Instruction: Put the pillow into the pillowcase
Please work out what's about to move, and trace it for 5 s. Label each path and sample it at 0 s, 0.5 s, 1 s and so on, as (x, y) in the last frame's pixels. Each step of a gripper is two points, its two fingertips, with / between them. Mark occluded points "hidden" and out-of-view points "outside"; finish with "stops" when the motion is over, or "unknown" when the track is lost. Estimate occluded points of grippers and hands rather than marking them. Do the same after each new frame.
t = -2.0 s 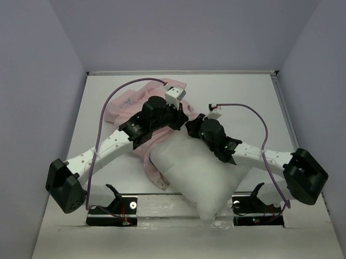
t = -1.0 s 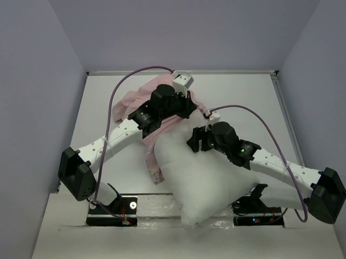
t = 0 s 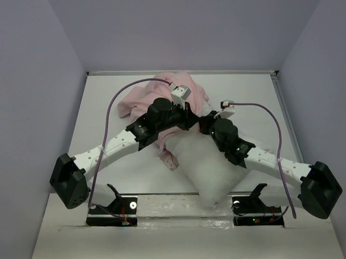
white pillow: (210, 151) (211, 143) (211, 143) (210, 143) (210, 140) (205, 132) (202, 129) (199, 128) (194, 134) (185, 152) (183, 155)
pink pillowcase: (162, 108) (170, 101) (170, 101) (169, 101) (168, 100) (162, 100) (152, 106) (143, 114) (134, 119) (126, 121) (124, 121)
robot's left gripper: (200, 119)/(201, 119) (163, 123)/(178, 127) (158, 126)/(169, 128) (166, 115)/(166, 115) (172, 116)/(172, 116) (178, 123)/(178, 123) (183, 123)/(183, 123) (164, 107)/(179, 110) (166, 91)/(183, 93) (163, 94)/(173, 97) (154, 88)/(171, 95)
robot's right gripper: (200, 116)/(200, 116) (210, 111)/(210, 111) (207, 113)/(207, 113) (194, 115)/(207, 110) (177, 127)/(186, 121) (183, 107)/(183, 107) (171, 107)/(171, 107) (187, 101)/(200, 100) (211, 102)/(212, 102) (199, 128)/(199, 128) (203, 127)/(203, 127)

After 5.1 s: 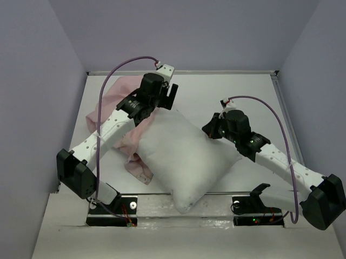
white pillow: (183, 155) (183, 155) (183, 155) (183, 161) (194, 166) (194, 148) (197, 140) (196, 140) (196, 138) (199, 134) (201, 129)
pink pillowcase: (124, 121) (124, 121) (124, 121) (138, 113) (152, 111) (172, 95) (174, 88) (176, 89) stops
robot's left gripper: (153, 93)/(170, 100) (160, 104)/(162, 104) (170, 98)/(170, 98) (182, 99)/(182, 99) (193, 110)/(193, 110) (204, 119)/(204, 119) (200, 117)/(215, 123) (140, 141)/(156, 136) (141, 138)/(155, 133) (151, 128)/(163, 125) (172, 129)/(172, 129)
robot's right gripper: (203, 127)/(203, 127) (199, 128)/(199, 128) (184, 129)/(197, 123) (171, 126)/(174, 124) (179, 123)/(179, 123) (189, 105)/(189, 105) (198, 101)/(210, 104) (183, 117)/(197, 111) (163, 131)/(177, 120) (179, 120)/(179, 120) (182, 111)/(182, 111)

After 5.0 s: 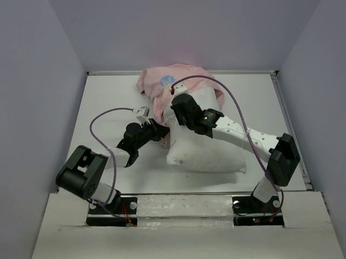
white pillow: (201, 131) (192, 109) (185, 106) (184, 106) (177, 110) (163, 119) (164, 121) (164, 121) (165, 120) (156, 111) (157, 113)
pink pillowcase: (177, 91) (145, 97) (131, 97) (132, 98) (140, 92) (161, 80) (164, 81) (163, 81) (164, 81) (194, 91) (217, 102)
robot's left gripper: (171, 128)/(171, 128) (177, 141)/(177, 141) (182, 131)/(187, 140) (158, 94)/(176, 95) (160, 84)/(163, 84) (150, 91)/(166, 91) (173, 92)/(191, 96) (178, 97)/(185, 99) (182, 98)/(182, 98) (176, 97)/(176, 97) (178, 107)/(178, 107)
robot's right gripper: (182, 112)/(182, 112) (174, 93)/(174, 93) (171, 106)/(181, 104) (220, 88)/(236, 91) (207, 115)/(207, 115) (167, 148)/(174, 144) (208, 95)/(208, 95) (199, 98)/(207, 95) (197, 93)/(197, 93) (189, 107)/(189, 107) (185, 116)/(185, 116)

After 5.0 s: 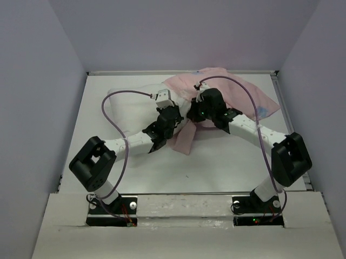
white pillow: (157, 113) (154, 118) (158, 116) (163, 114) (172, 111) (176, 111) (174, 111) (143, 108) (141, 123) (156, 120) (165, 117)
pink pillowcase: (219, 103) (214, 100) (215, 98) (225, 106) (235, 132) (235, 143) (236, 142) (208, 113) (151, 92) (175, 89) (181, 85)
robot's left gripper: (178, 107)/(178, 107) (168, 108)/(183, 105) (165, 119)/(182, 119) (183, 116)/(183, 116) (184, 113)/(184, 113) (140, 101)/(156, 96) (132, 112)/(133, 111) (158, 116)/(158, 116) (175, 127)/(175, 127) (186, 134)/(186, 134) (189, 133)/(204, 135)
robot's right gripper: (185, 116)/(185, 116) (196, 114)/(196, 114) (197, 113)/(197, 113) (176, 126)/(176, 126) (179, 128)/(179, 128) (189, 123)/(189, 123) (191, 125)/(191, 125) (156, 108)/(156, 108) (162, 104)/(162, 104) (177, 118)/(177, 118) (195, 127)/(201, 125)

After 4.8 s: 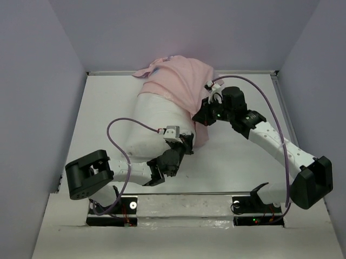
white pillow: (164, 116) (166, 118) (171, 119) (196, 109) (213, 114) (213, 115) (212, 116) (205, 112) (196, 107) (191, 110) (188, 116)
pink pillowcase: (180, 86) (183, 83) (186, 81) (188, 76) (192, 80) (193, 80) (193, 80) (177, 86) (158, 116) (156, 159) (158, 170)
robot's left gripper: (191, 133)/(191, 133) (183, 123)/(199, 127) (148, 108)/(164, 105) (146, 110)/(161, 107) (166, 105)/(181, 108) (180, 91)/(189, 94) (184, 91)/(184, 91) (190, 110)/(190, 110) (207, 115)/(207, 115) (201, 122)/(201, 122) (200, 114)/(200, 114)
robot's right gripper: (191, 119)/(191, 119) (194, 120)/(203, 117) (167, 125)/(177, 119) (226, 109)/(226, 109) (220, 105)/(227, 105) (207, 113)/(213, 112) (197, 113)/(210, 111) (190, 103)/(190, 103) (191, 93)/(191, 93) (191, 91)/(205, 95) (223, 90)/(238, 94)

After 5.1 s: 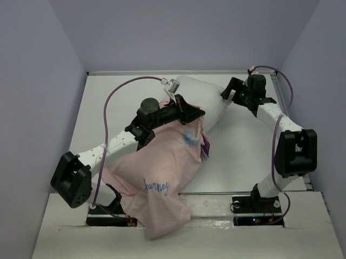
white pillow: (188, 116) (203, 119) (205, 105) (185, 118) (179, 118) (181, 113) (165, 120) (158, 129) (169, 126) (183, 119) (200, 108)
pink pillowcase: (158, 170) (176, 154) (161, 129) (138, 131) (133, 129) (137, 132) (124, 134) (114, 140) (126, 145) (143, 132) (169, 94)
robot's left gripper: (204, 111)/(204, 111) (235, 83)/(235, 83) (234, 91)/(234, 91) (226, 83)/(249, 98) (169, 110)/(190, 116) (152, 96)/(170, 95) (182, 84)/(182, 84) (202, 57)/(213, 59) (149, 105)/(166, 109) (196, 89)/(196, 89) (214, 72)/(231, 77)
robot's right gripper: (221, 94)/(234, 99) (222, 106)/(222, 106) (214, 107)/(214, 107) (213, 120)/(213, 120) (200, 128)/(213, 125) (213, 104)/(227, 104) (201, 116)/(201, 116) (190, 136)/(190, 136) (212, 120)/(212, 120) (214, 123)/(214, 123) (211, 125)/(211, 125)

